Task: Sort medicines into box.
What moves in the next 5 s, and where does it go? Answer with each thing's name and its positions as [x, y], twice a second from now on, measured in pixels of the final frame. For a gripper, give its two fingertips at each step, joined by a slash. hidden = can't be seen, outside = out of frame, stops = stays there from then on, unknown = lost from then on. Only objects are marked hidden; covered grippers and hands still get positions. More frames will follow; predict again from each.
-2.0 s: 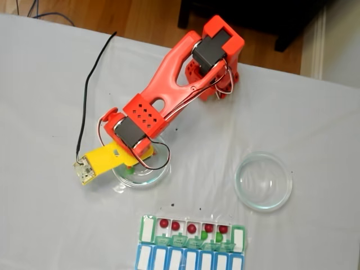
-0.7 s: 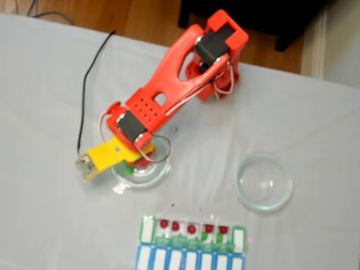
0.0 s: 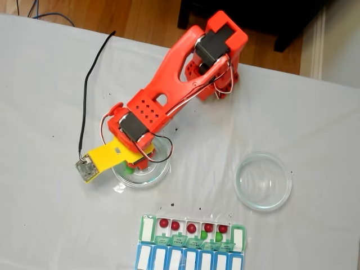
red robot gripper: [136, 150]/[142, 166] [138, 151]/[145, 166] [138, 150]/[144, 165] [137, 150]/[143, 162] [137, 150]/[141, 159] [146, 159]/[149, 167] [163, 176]/[165, 184] [179, 193]/[181, 201] [186, 206]/[187, 213] [190, 217]/[190, 224] [192, 227]/[193, 234]

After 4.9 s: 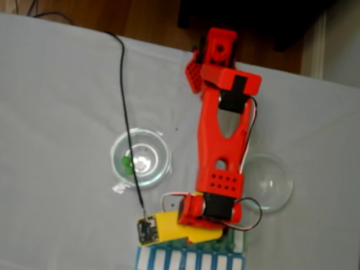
red robot gripper: [192, 227]/[193, 234] [192, 227]/[192, 234] [191, 227]/[192, 234] [192, 227]/[192, 234] [192, 228]/[193, 236] [193, 228]/[194, 241] [191, 226]/[193, 242] [181, 212]/[180, 220] [162, 190]/[159, 197] [144, 167]/[139, 174] [132, 156]/[121, 167]

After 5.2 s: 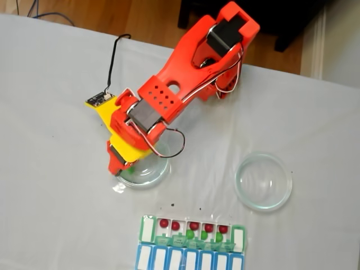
green pill: [129, 169] [129, 169] hidden hidden [129, 169] [129, 169] hidden [139, 174] [139, 174] [141, 174] hidden
red robot gripper: [132, 157]/[117, 174] [137, 159]/[123, 171] [138, 160]/[127, 172] [136, 160]/[126, 170] [134, 159]/[122, 170] [136, 159]/[123, 173] [136, 160]/[124, 173] [135, 162]/[126, 174] [136, 165]/[129, 177] [138, 167]/[131, 179] [140, 167]/[134, 180]

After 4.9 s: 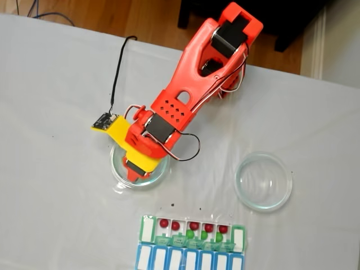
red robot gripper: [138, 167]/[132, 180] [147, 168]/[142, 179] [147, 167]/[143, 179] [148, 167]/[145, 178] [147, 167]/[145, 175] [146, 167]/[144, 175] [155, 181]/[153, 189] [170, 203]/[169, 211] [182, 223]/[182, 231] [180, 227]/[180, 235] [179, 228]/[179, 236]

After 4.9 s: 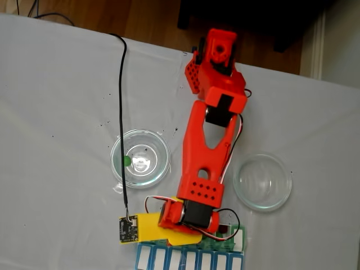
red robot gripper: [179, 228]/[179, 236] [179, 229]/[179, 237] [178, 229]/[178, 237] [180, 229]/[180, 237] [181, 229]/[181, 237] [180, 228]/[180, 237] [179, 228]/[179, 244] [177, 223]/[178, 234] [149, 188]/[149, 197] [139, 164]/[138, 172] [139, 152]/[138, 161]

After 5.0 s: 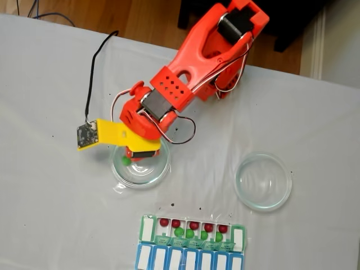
red robot gripper: [139, 152]/[138, 161] [138, 154]/[137, 168] [133, 156]/[131, 173] [130, 155]/[128, 174] [130, 155]/[128, 175] [131, 156]/[130, 177] [131, 157]/[131, 176] [130, 157]/[130, 174] [129, 157]/[129, 172] [128, 155]/[128, 163] [138, 175]/[138, 183]

